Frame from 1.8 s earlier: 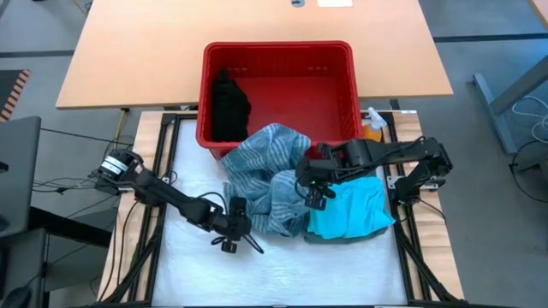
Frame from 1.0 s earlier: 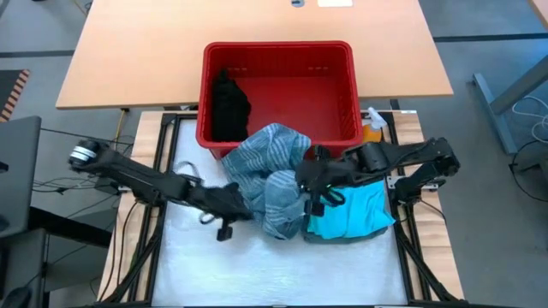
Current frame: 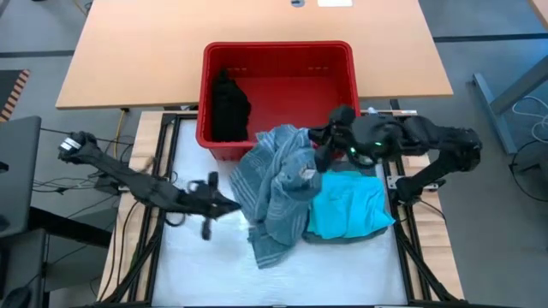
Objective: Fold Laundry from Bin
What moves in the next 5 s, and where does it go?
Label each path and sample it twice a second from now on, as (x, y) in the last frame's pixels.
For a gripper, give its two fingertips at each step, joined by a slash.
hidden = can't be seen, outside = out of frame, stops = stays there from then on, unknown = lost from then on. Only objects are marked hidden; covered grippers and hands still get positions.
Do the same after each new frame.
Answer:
blue striped shirt: (276, 190) (276, 190) (276, 189) (276, 190) (274, 187) (262, 193) (210, 243) (227, 226) (236, 221) stops
robot's left gripper: (241, 207)/(241, 207) (265, 235)/(264, 241) (292, 245)/(292, 253) (288, 235)/(290, 242) (292, 244)/(292, 246) (249, 202)/(249, 202) (117, 226)/(117, 226) (180, 165)/(180, 165) (195, 166)/(195, 166) (198, 186)/(198, 186) (186, 189)/(190, 195)
robot's right gripper: (303, 131)/(303, 131) (310, 137)/(311, 136) (314, 145)/(315, 144) (316, 153)/(316, 152) (317, 153)/(318, 152) (303, 160)/(304, 159) (295, 204)/(295, 203) (311, 166)/(311, 166) (323, 197)/(324, 196) (301, 195)/(301, 194) (289, 191)/(289, 191)

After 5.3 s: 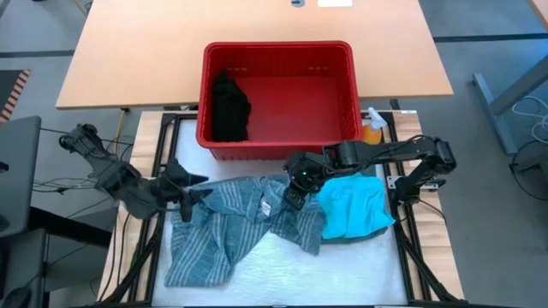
blue striped shirt: (237, 223) (237, 223) (237, 223) (237, 223) (237, 223) (236, 223) (229, 224) (220, 219) (217, 216) (209, 204) (201, 193)
robot's left gripper: (210, 180)/(213, 191) (262, 176)/(267, 189) (286, 188)/(289, 201) (283, 181)/(287, 193) (286, 187)/(288, 195) (281, 191)/(281, 191) (266, 184)/(266, 184) (235, 162)/(235, 162) (227, 151)/(227, 151) (188, 113)/(188, 113) (182, 111)/(182, 111)
robot's right gripper: (287, 191)/(287, 191) (287, 191)/(287, 190) (287, 191)/(288, 191) (287, 195)/(287, 195) (285, 197)/(285, 197) (281, 197)/(282, 195) (303, 197)/(306, 186) (291, 229)/(292, 216) (279, 232)/(280, 221) (258, 235)/(258, 224) (232, 238)/(231, 228)

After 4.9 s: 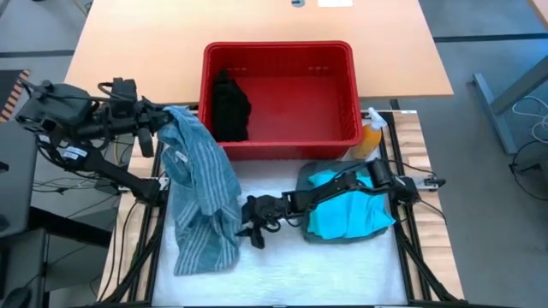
blue striped shirt: (201, 193) (205, 187) (222, 165) (226, 189) (229, 206) (231, 209) (231, 210) (231, 209) (229, 210) (230, 219) (235, 229)
robot's left gripper: (181, 110)/(181, 110) (179, 108)/(179, 108) (150, 101)/(150, 101) (166, 106)/(166, 106) (169, 132)/(169, 132) (174, 143)/(174, 143) (174, 144)/(174, 144) (174, 142)/(174, 142) (172, 142)/(172, 142) (172, 143)/(172, 143) (174, 153)/(174, 153)
robot's right gripper: (236, 237)/(236, 227) (237, 220)/(237, 220) (281, 168)/(281, 168) (279, 232)/(279, 229) (280, 204)/(281, 196) (276, 190)/(281, 184) (274, 192)/(278, 188) (256, 195)/(256, 195) (247, 227)/(247, 227) (266, 286)/(266, 286) outside

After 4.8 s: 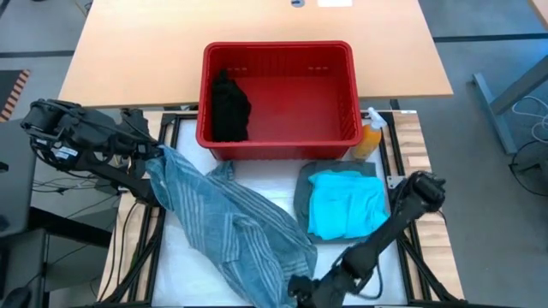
robot's left gripper: (172, 151)/(172, 151) (176, 161)/(176, 161) (175, 184)/(175, 184) (169, 171)/(169, 171) (166, 167)/(166, 167) (170, 169)/(170, 169) stops
robot's right gripper: outside (283, 304)/(283, 303) (276, 255)/(276, 252) (313, 229)/(314, 225) (300, 257)/(301, 254) (294, 269)/(301, 265) (299, 263)/(309, 259) (294, 259)/(304, 255) (291, 263)/(301, 260) (283, 257)/(291, 255) (278, 245)/(285, 242)

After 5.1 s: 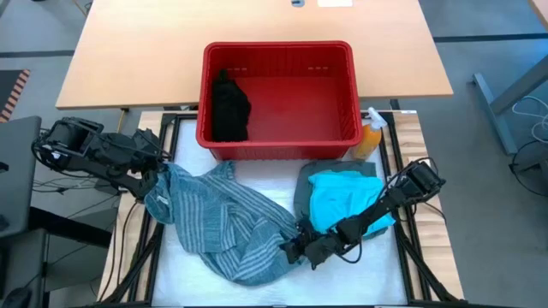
blue striped shirt: (226, 224) (219, 195) (224, 187) (230, 178) (226, 185) (222, 193) (221, 196) (221, 197) (221, 197) (233, 207) (284, 147)
robot's left gripper: (174, 168)/(174, 168) (147, 124)/(147, 124) (108, 90)/(108, 90) (123, 93)/(123, 93) (142, 103)/(142, 103) (162, 119)/(162, 119) (165, 126)/(165, 126) (163, 128)/(163, 128) (164, 127)/(164, 127) (178, 154)/(178, 154) (223, 121)/(223, 121)
robot's right gripper: (279, 246)/(282, 244) (295, 237)/(295, 237) (375, 187)/(375, 186) (376, 236)/(376, 236) (363, 258)/(366, 255) (317, 238)/(321, 229) (264, 206)/(270, 196) (263, 202)/(270, 192) (266, 211)/(267, 210) (277, 221)/(277, 221) (373, 151)/(373, 150)

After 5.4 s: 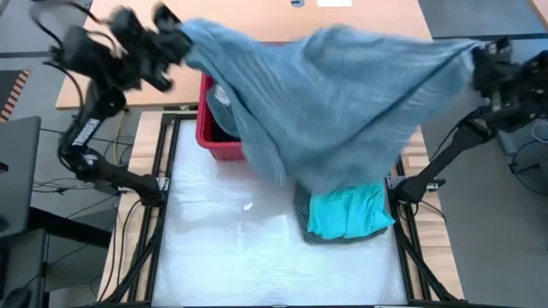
blue striped shirt: (325, 99) (289, 149) (284, 210) (283, 224) (285, 224) (288, 226) stops
robot's left gripper: (200, 27)/(200, 27) (207, 124)/(207, 124) (195, 238)/(195, 238) (174, 248)/(174, 248) (171, 257)/(171, 257) (180, 272)/(180, 272) (185, 293)/(185, 293) (191, 295)/(191, 295) (199, 260)/(199, 260) (186, 235)/(186, 235) (180, 239)/(180, 239)
robot's right gripper: (462, 58)/(462, 57) (399, 175)/(399, 174) (361, 260)/(361, 259) (386, 267)/(386, 267) (417, 259)/(418, 258) (423, 257)/(423, 257) (427, 255)/(427, 254) (426, 255)/(426, 255) (421, 254)/(422, 254) (411, 276)/(411, 276) (396, 304)/(397, 300)

